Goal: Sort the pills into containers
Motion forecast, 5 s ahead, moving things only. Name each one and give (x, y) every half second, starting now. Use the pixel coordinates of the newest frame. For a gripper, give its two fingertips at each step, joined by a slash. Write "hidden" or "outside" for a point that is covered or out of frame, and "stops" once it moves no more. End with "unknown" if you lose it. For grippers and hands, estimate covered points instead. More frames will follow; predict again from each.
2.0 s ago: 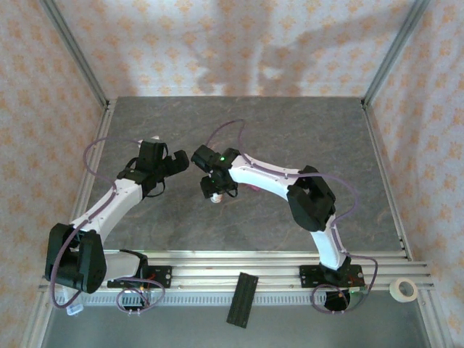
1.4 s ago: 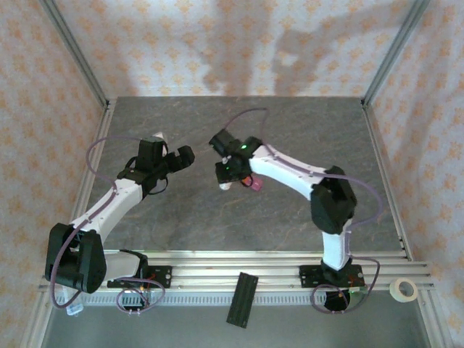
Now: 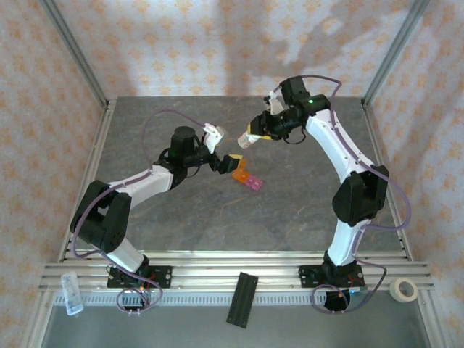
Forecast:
white pill bottle: (248, 139) (239, 146) (238, 152) (238, 153) (239, 153) (240, 149) (241, 144) stops
white bottle cap: hidden hidden (246, 148) (245, 148) (246, 149) (246, 144) (246, 136) stops
robot's left gripper: (228, 139)/(241, 157) (233, 142)/(243, 158) (236, 147)/(245, 160) (236, 148)/(245, 160) (239, 149)/(245, 158) stops
robot's right gripper: (251, 133)/(258, 136) (242, 141)/(248, 143) (242, 149)/(248, 151) (242, 146)/(249, 148) (242, 146)/(248, 148) (242, 143)/(250, 146) (259, 128)/(272, 138) (256, 132)/(270, 143) (243, 131)/(258, 139) (242, 134)/(251, 139) (243, 132)/(249, 134)

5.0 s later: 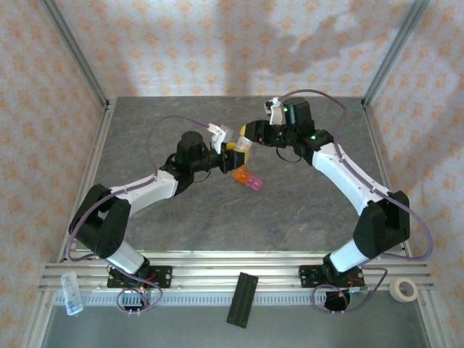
robot's right gripper: (243, 132)/(249, 133) (251, 122)/(265, 126) (249, 127)/(263, 137) (238, 131)/(251, 140) (241, 134)/(248, 138) (244, 125)/(252, 128) (255, 117)/(267, 128) (241, 129)/(255, 140) (240, 134)/(247, 139) (243, 127)/(248, 130) (243, 120)/(255, 128)

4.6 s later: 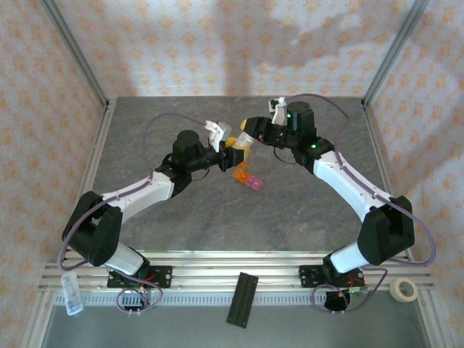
robot's left gripper: (241, 142)/(247, 148) (237, 141)/(243, 146) (230, 143)/(238, 150) (231, 145)/(239, 152) (231, 145)/(239, 152) (235, 140)/(241, 145) (232, 148)/(240, 155) stops
robot's right gripper: (243, 126)/(248, 128) (245, 119)/(258, 128) (245, 127)/(259, 140) (237, 131)/(248, 141) (239, 133)/(245, 138) (241, 126)/(247, 129) (252, 118)/(264, 131) (242, 130)/(254, 142) (240, 133)/(250, 144) stops

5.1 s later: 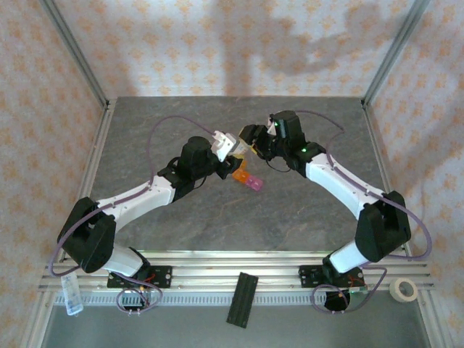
white pill bottle: (240, 148) (242, 148) (240, 149) (236, 150) (230, 152) (226, 154) (226, 158) (227, 167) (231, 170) stops
white bottle cap: (246, 141) (249, 140) hidden hidden hidden (284, 171) (284, 171) hidden hidden hidden hidden
robot's left gripper: (234, 148)/(241, 155) (235, 148)/(243, 155) (243, 147)/(250, 153) (237, 149)/(244, 155) (224, 155)/(232, 161) (222, 155)/(230, 161) (221, 161)/(229, 166) (221, 171)/(228, 177) (224, 172)/(231, 178) stops
robot's right gripper: (240, 135)/(248, 144) (243, 135)/(248, 140) (252, 128)/(257, 131) (272, 150)/(279, 154) (282, 165)/(291, 169) (280, 165)/(294, 169) (278, 156)/(292, 161) (266, 169)/(280, 174) (262, 170)/(276, 176) (261, 172)/(275, 177) (260, 173)/(274, 179)

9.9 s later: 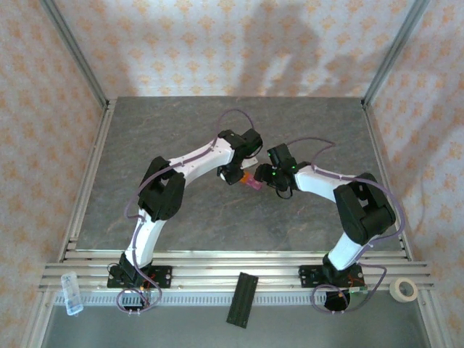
white pill bottle: (232, 173) (232, 171) (232, 170) (232, 170) (229, 174) (230, 171) (232, 169) (234, 161) (238, 145) (241, 134) (241, 132)
robot's left gripper: (225, 171)/(230, 179) (225, 168)/(230, 177) (225, 168)/(230, 176) (225, 168)/(230, 177) (223, 172)/(228, 180) (223, 169)/(229, 177) (222, 171)/(229, 178) (226, 163)/(234, 170) (233, 143)/(242, 150) (237, 134)/(245, 142) (237, 129)/(246, 137)
robot's right gripper: (259, 176)/(272, 181) (259, 176)/(272, 181) (259, 176)/(272, 182) (259, 176)/(272, 182) (259, 177)/(273, 182) (260, 177)/(274, 183) (260, 176)/(274, 181) (270, 162)/(284, 168) (282, 145)/(298, 152) (280, 158)/(296, 163) (279, 165)/(294, 169)

